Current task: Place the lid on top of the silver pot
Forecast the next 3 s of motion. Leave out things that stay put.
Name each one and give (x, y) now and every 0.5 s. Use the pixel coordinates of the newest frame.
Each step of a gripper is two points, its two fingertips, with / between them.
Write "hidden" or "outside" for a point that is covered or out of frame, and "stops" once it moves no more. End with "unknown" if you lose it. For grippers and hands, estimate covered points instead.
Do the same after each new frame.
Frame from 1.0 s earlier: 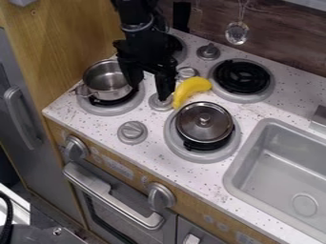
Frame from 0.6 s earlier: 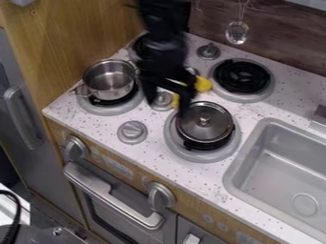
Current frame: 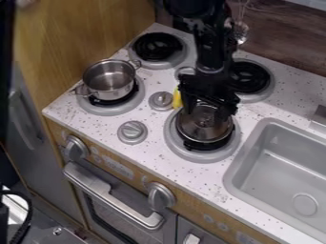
round metal lid: (205, 122) (204, 123) (206, 123) (182, 92) (158, 60) (139, 64) (120, 68)
black robot gripper: (189, 113)/(219, 124) (195, 121)/(222, 131) (200, 123)/(213, 128) (176, 91)/(188, 95) (152, 60)/(162, 63) (133, 64)/(144, 66) (115, 68)/(125, 70)

